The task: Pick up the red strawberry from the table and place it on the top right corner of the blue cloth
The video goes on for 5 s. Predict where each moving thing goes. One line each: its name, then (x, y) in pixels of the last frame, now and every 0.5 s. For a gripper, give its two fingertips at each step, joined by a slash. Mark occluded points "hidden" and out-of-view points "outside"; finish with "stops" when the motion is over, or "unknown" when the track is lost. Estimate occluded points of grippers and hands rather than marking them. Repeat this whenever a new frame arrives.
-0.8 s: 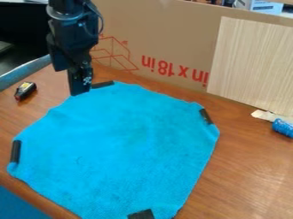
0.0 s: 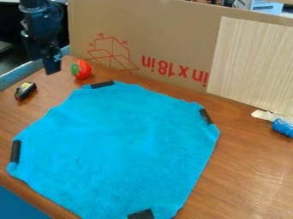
red strawberry: (81, 69) (81, 69) (81, 69) (82, 68) (82, 67) (81, 67) (81, 69) (95, 81) (109, 93) (124, 106) (146, 110)
black robot gripper: (54, 73)/(37, 59) (64, 72)/(48, 59) (75, 71)/(58, 60) (85, 68)/(68, 58) (91, 70)/(74, 62) (91, 75)/(74, 66) (90, 77)/(73, 69) (104, 91)/(88, 80) (118, 105)/(103, 91) (132, 118)/(118, 102) (155, 123)/(141, 105)

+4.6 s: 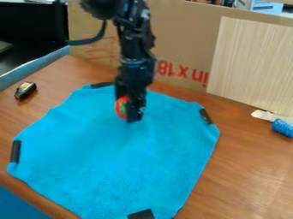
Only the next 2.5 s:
red strawberry: (126, 108) (151, 111) (176, 113) (187, 114) stops
black robot gripper: (135, 121)/(121, 104) (160, 123)/(145, 106) (186, 125)/(169, 108) (181, 102)/(164, 85) (157, 62)/(139, 45) (146, 56)/(130, 38)

